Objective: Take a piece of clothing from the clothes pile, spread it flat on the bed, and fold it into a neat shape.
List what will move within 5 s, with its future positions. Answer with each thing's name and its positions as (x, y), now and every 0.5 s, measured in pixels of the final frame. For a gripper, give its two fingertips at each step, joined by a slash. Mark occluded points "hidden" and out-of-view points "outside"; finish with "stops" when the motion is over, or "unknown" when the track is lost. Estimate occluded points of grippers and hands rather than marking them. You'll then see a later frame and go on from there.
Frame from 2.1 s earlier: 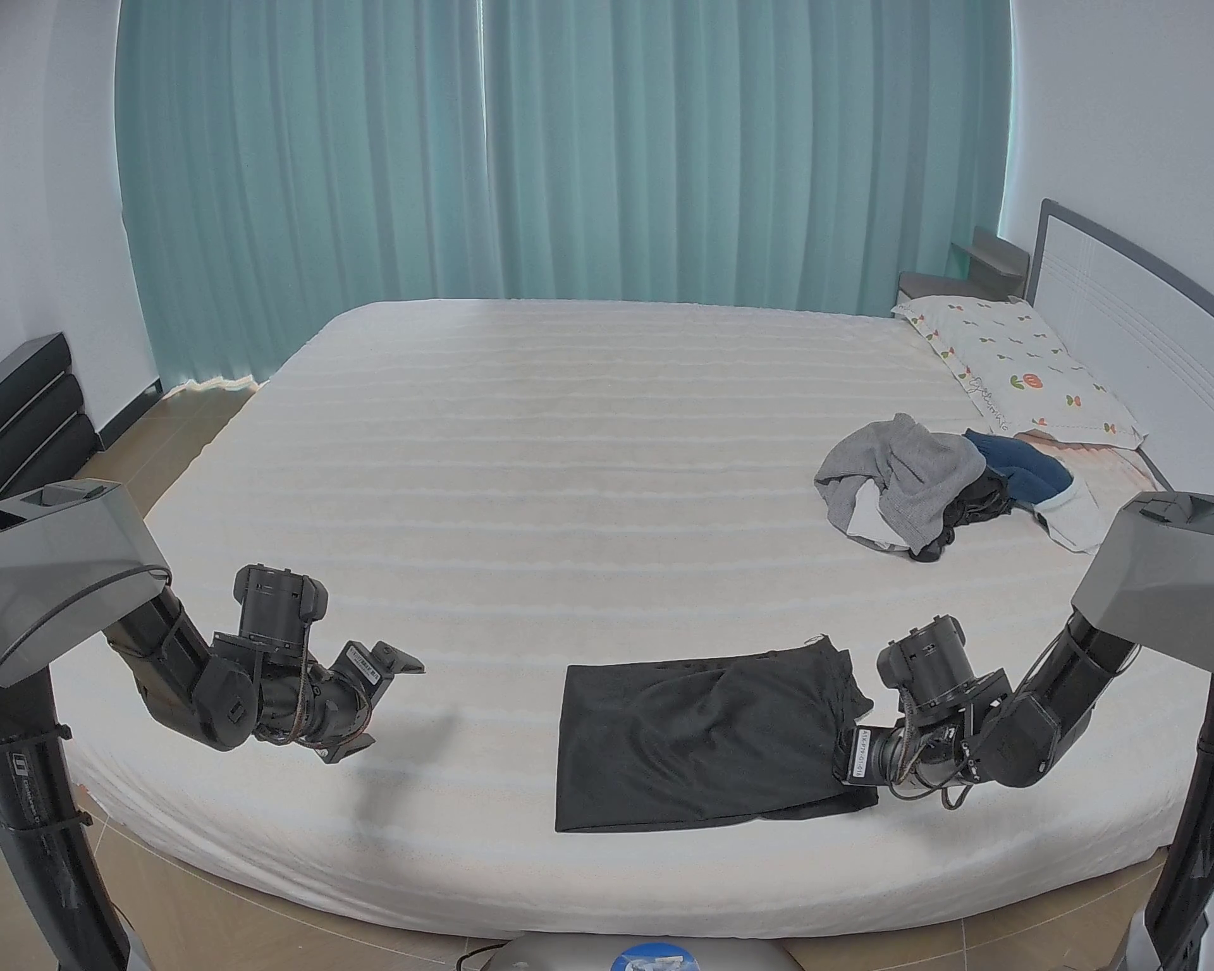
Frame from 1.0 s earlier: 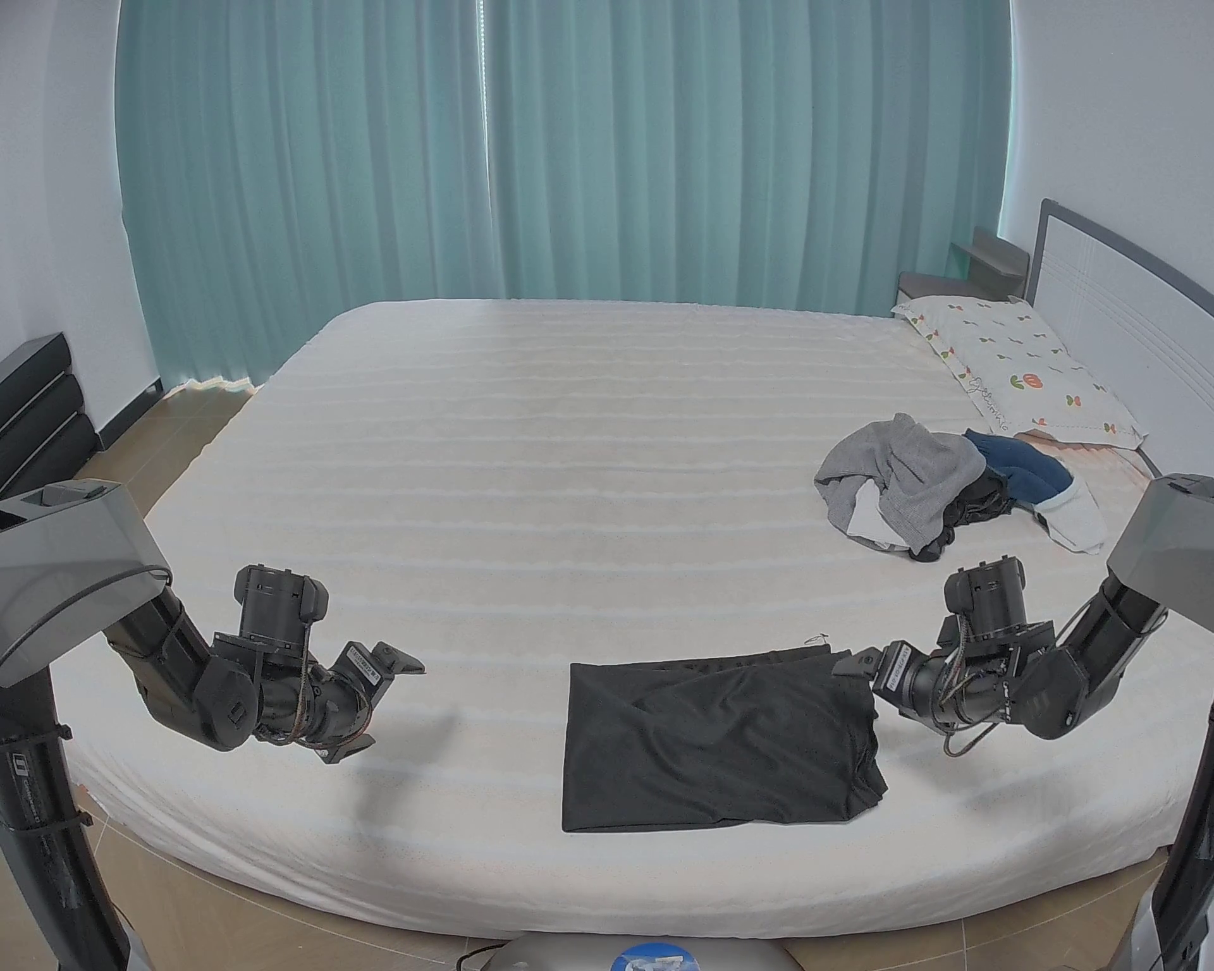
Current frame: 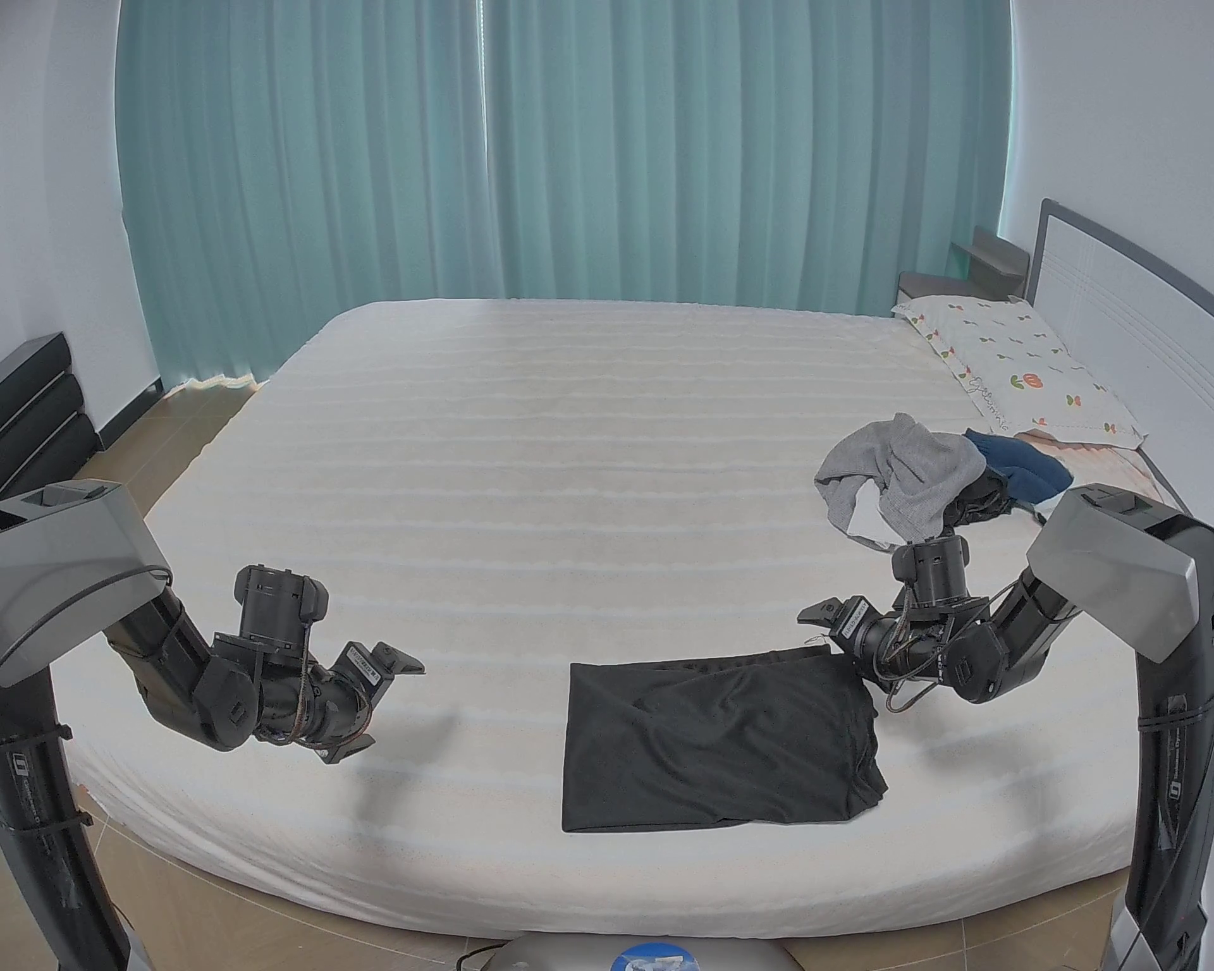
robot's right gripper: (806, 613)/(853, 659) (854, 629)/(856, 632) (862, 625)/(867, 632) (848, 650)/(896, 695) (831, 736)/(889, 763) (882, 785)/(886, 786) (886, 783)/(890, 784) (887, 715)/(891, 717) (899, 770)/(902, 771) (873, 757)/(924, 770) (867, 663)/(916, 695)

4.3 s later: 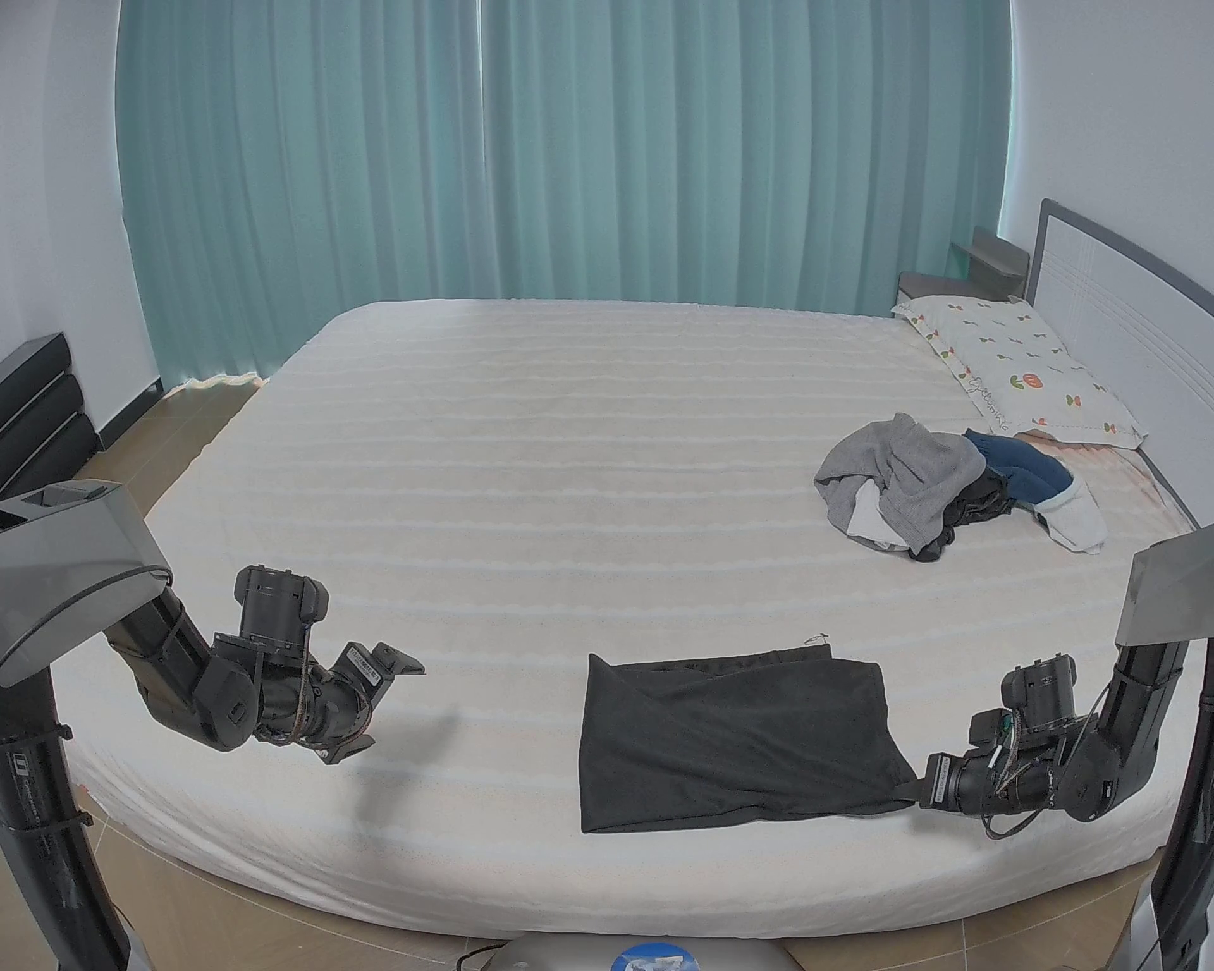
black folded trousers: (740, 740) (740, 740) (740, 740) (740, 739) (741, 737) (742, 736) (741, 735) (737, 720) (722, 710) (667, 712) (643, 717)
robot's left gripper: (373, 740)/(421, 672) (373, 740)/(421, 672) (373, 740)/(421, 672) (374, 740)/(421, 672) (374, 740)/(421, 672) (373, 740)/(421, 672) (373, 740)/(421, 672) (396, 748)/(444, 676) (434, 720)/(484, 646) (446, 714)/(510, 660) (471, 711)/(543, 677)
robot's right gripper: (894, 782)/(907, 785) (877, 701)/(930, 725) (843, 642)/(891, 679) (865, 643)/(868, 645) (876, 630)/(879, 632) (869, 619)/(888, 641) (871, 627)/(910, 681) (887, 629)/(914, 691) stops

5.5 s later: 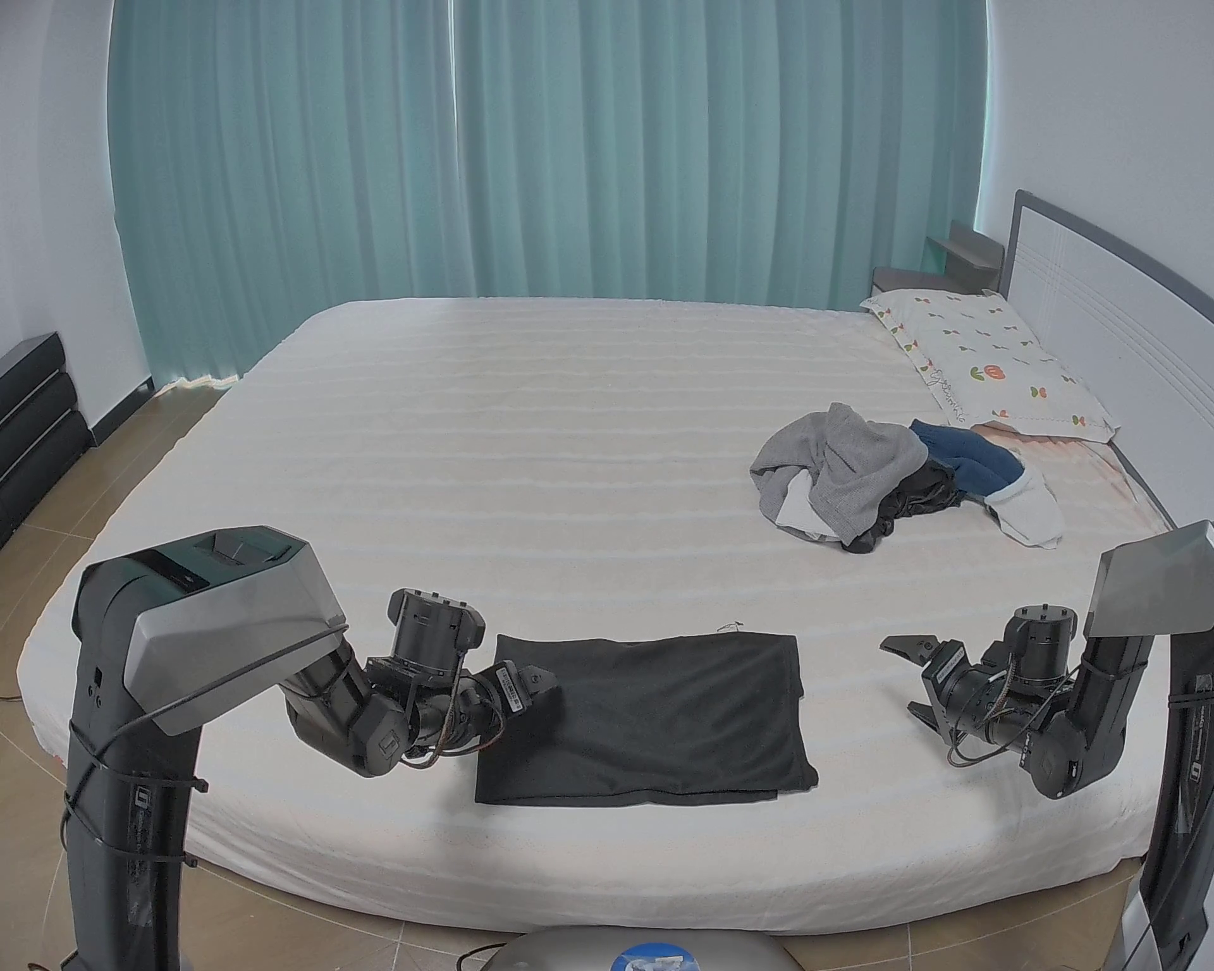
black folded trousers: (643, 721) (641, 721) (635, 721) (634, 722) (629, 727) (624, 733) (620, 739) (613, 746) stops
robot's left gripper: (480, 716)/(551, 683) (507, 708)/(514, 705) (499, 704)/(506, 701) (489, 706)/(496, 703) (479, 709)/(486, 705) (476, 713)/(482, 710) (473, 720)/(480, 717) (468, 723)/(479, 716) (433, 741)/(499, 693) (386, 728)/(451, 673) (299, 655)/(370, 596)
robot's right gripper: (889, 636)/(913, 697) (889, 636)/(914, 697) (887, 637)/(912, 698) (877, 640)/(904, 700) (829, 654)/(865, 711) (768, 660)/(817, 714) (754, 654)/(806, 707) (747, 658)/(799, 711) (748, 677)/(802, 727) (767, 695)/(824, 742) (856, 640)/(924, 669)

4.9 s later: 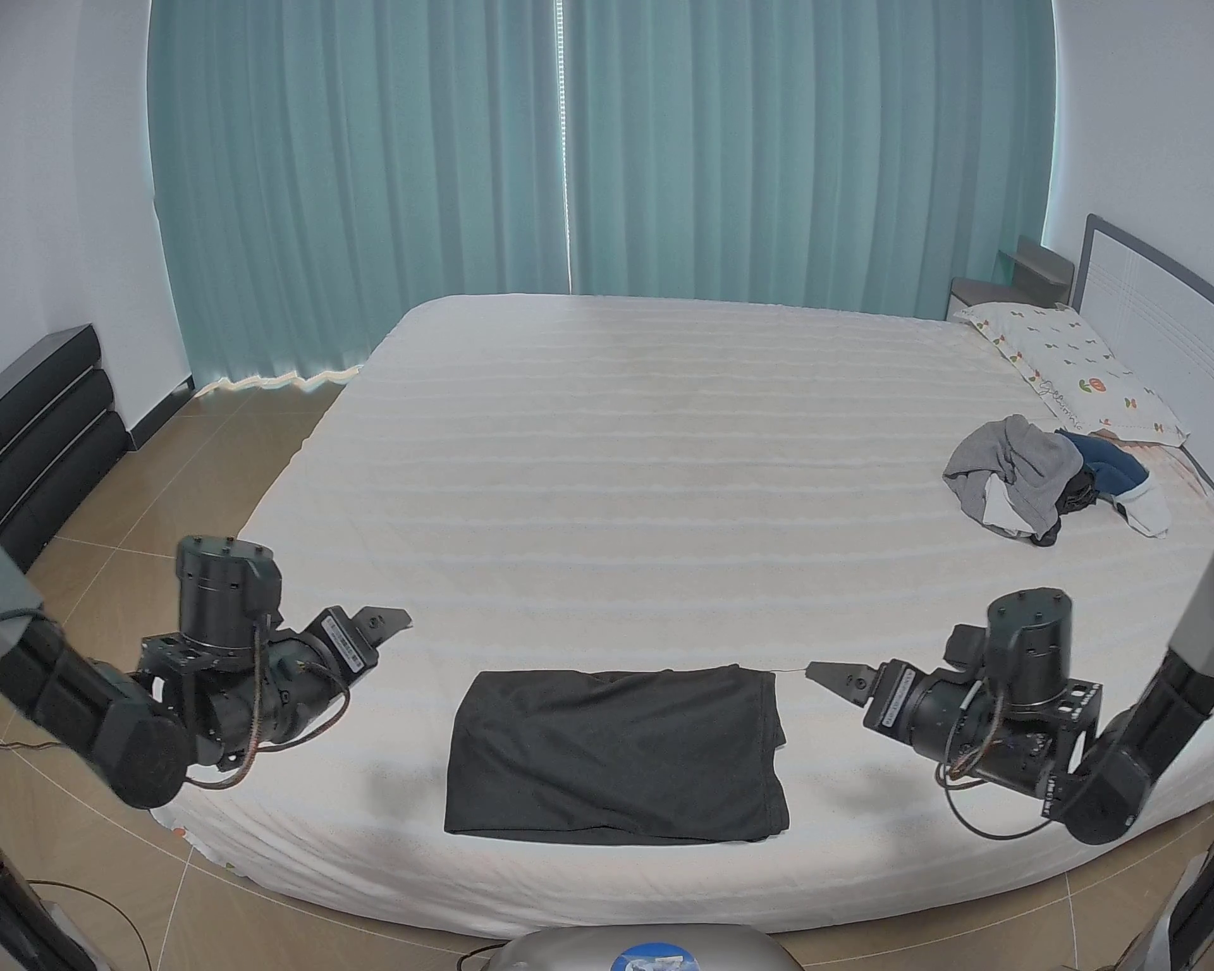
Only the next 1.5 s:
robot's left gripper: (326, 674)/(395, 615) (172, 609)/(246, 558) (5, 661)/(63, 630) outside
robot's right gripper: (827, 652)/(894, 686) (994, 664)/(1060, 675) (1168, 725)/outside (1203, 776)/outside

